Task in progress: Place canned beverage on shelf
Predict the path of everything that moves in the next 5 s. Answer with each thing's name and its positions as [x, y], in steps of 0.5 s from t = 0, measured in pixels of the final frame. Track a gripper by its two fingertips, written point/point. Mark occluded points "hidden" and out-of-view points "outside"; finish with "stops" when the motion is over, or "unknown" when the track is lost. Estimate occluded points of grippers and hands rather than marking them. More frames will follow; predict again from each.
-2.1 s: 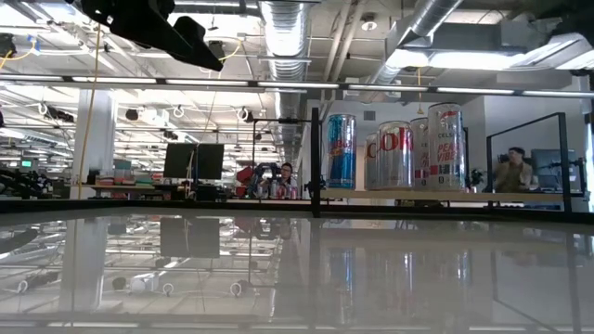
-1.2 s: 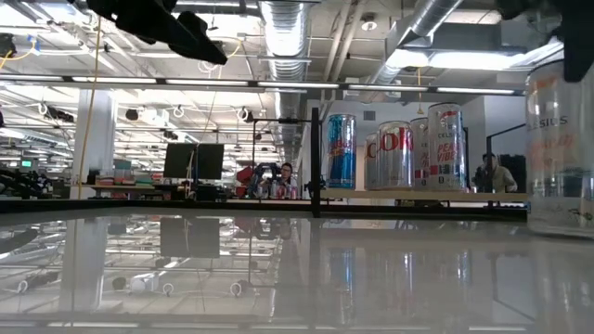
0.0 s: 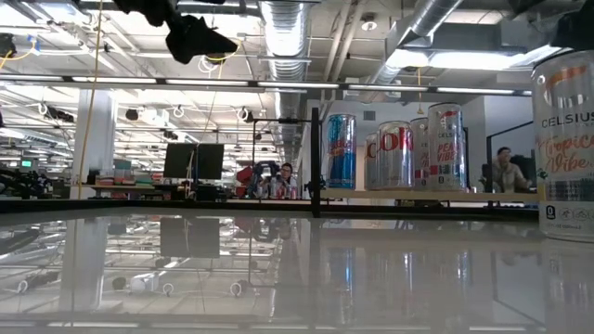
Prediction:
Celsius Tropical Vibe can: [580, 145] [580, 145] [580, 145] [580, 145] [580, 145] [586, 144] [586, 142] [529, 139] [480, 134] [476, 145] [471, 156]
robot's left gripper: [239, 46]/[228, 2] [287, 59]/[281, 2] [405, 100]/[431, 45] [464, 166]/[515, 146] [542, 199]/outside [577, 172]/outside outside [526, 139]/[563, 137] [471, 131]/[508, 134] [453, 147]/[489, 144] [455, 157]/[499, 157]
robot's right gripper: outside outside outside outside outside outside outside/[589, 38] outside/[579, 34] [545, 19]/[538, 44] [543, 20]/[534, 47] [541, 21]/[529, 46]

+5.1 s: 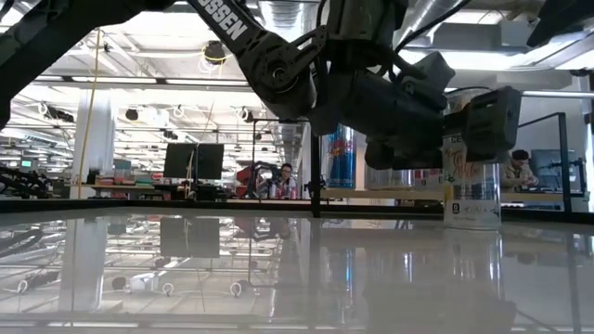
Celsius Tropical Vibe can: [471, 159] [471, 158] [471, 158] [471, 158] [471, 158] [471, 158] [471, 158] [471, 158] [471, 158] [471, 158] [501, 141]
robot's left gripper: [454, 158]/[505, 156] [447, 138]/[493, 150] [356, 107]/[378, 114] [275, 63]/[274, 48] [256, 81]/[238, 65] [254, 77]/[228, 54] stops
robot's right gripper: [541, 21]/[529, 46] [539, 31]/[530, 54] [535, 33]/[531, 56] [505, 40]/[527, 66] [463, 43]/[494, 70] [449, 47]/[480, 73] [445, 65]/[472, 80] [441, 91]/[474, 98] [438, 95]/[474, 103] [451, 104]/[478, 109] [472, 96]/[498, 100]

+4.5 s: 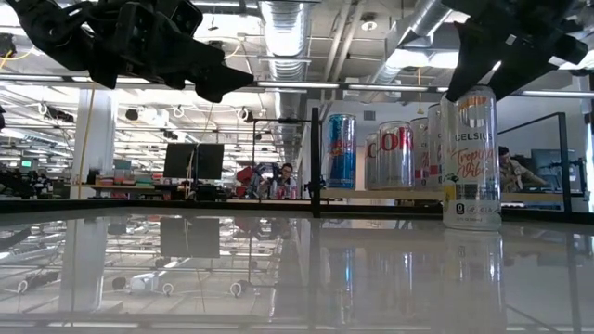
Celsius Tropical Vibe can: [471, 158] [501, 141] [506, 121] [506, 109] [497, 120] [488, 132] [484, 140] [484, 146] [485, 153] [493, 152] [492, 152]
robot's left gripper: [253, 78]/[226, 56] [253, 79]/[226, 57] [253, 77]/[227, 57] [263, 65]/[247, 54] [263, 67]/[249, 57] [261, 70]/[243, 60] [261, 70]/[244, 61] [261, 75]/[243, 62] stops
robot's right gripper: [451, 104]/[478, 109] [472, 96]/[498, 100] [493, 65]/[514, 71] [490, 68]/[507, 70] [489, 80]/[509, 77] [479, 92]/[499, 91] [469, 114]/[488, 113] [469, 114]/[488, 114] [470, 124]/[490, 124] [470, 119]/[494, 120] [465, 100]/[491, 104]

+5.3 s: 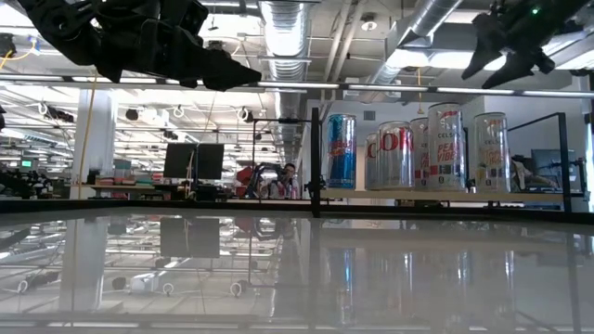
Celsius Tropical Vibe can: [492, 152] [492, 152] [492, 152] [489, 153] [485, 154] [481, 155] stops
robot's left gripper: [260, 76]/[242, 67] [260, 76]/[242, 65] [260, 76]/[242, 65] [261, 75]/[243, 68] [261, 76]/[244, 70] [261, 78]/[244, 72] [260, 80]/[244, 74] [263, 67]/[250, 47] [226, 54]/[204, 13] [129, 17]/outside outside
robot's right gripper: [460, 79]/[481, 89] [494, 103]/[494, 103] [499, 119]/[499, 119] [497, 131]/[497, 131] [494, 138]/[494, 138] [489, 135]/[490, 135] [487, 136]/[488, 136] [480, 113]/[480, 113] [474, 89]/[474, 89] [479, 70]/[479, 71] [448, 62]/[448, 63]

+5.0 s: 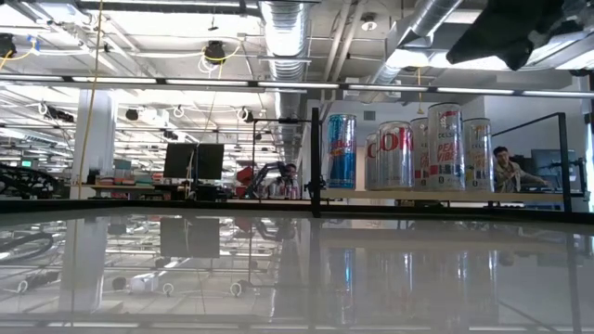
Celsius Tropical Vibe can: hidden hidden hidden hidden hidden [197, 67] [237, 102] [274, 139] [267, 145] [260, 150] [260, 150]
robot's left gripper: outside outside outside outside outside outside [286, 52]/[260, 33] [301, 100]/[275, 88] [311, 107]/[267, 89] [272, 87]/[237, 70] [216, 102]/[174, 83]
robot's right gripper: [448, 62]/[448, 63] [424, 74]/[424, 75] [399, 63]/[400, 65] [399, 61]/[399, 63] [408, 53]/[408, 55] [462, 28]/[461, 30] [485, 41]/[484, 43] [463, 47]/[462, 48] [441, 60]/[440, 61] [390, 40]/[390, 47] [315, 24]/[318, 47]

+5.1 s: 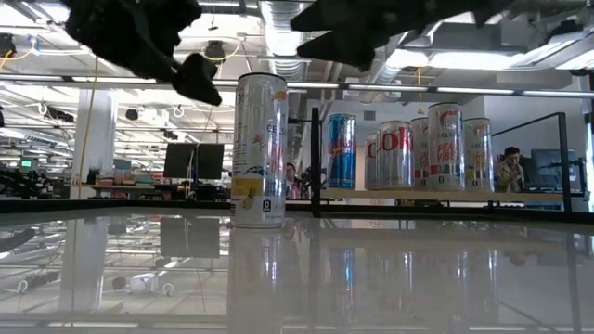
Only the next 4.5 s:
robot's left gripper: [220, 102]/[178, 79] [231, 141]/[193, 126] [237, 145]/[199, 127] [240, 141]/[203, 122] [241, 147]/[209, 129] [244, 154]/[222, 136] [259, 172]/[235, 155] [260, 192]/[233, 181] [262, 189]/[235, 179] [264, 187]/[237, 176]
robot's right gripper: [294, 27]/[300, 52] [272, 62]/[279, 87] [267, 67]/[270, 93] [273, 26]/[276, 56] [320, 24]/[318, 55] outside/[327, 32] [304, 15]/[307, 49] [261, 40]/[264, 68] [264, 60]/[263, 86] [255, 75]/[255, 99]

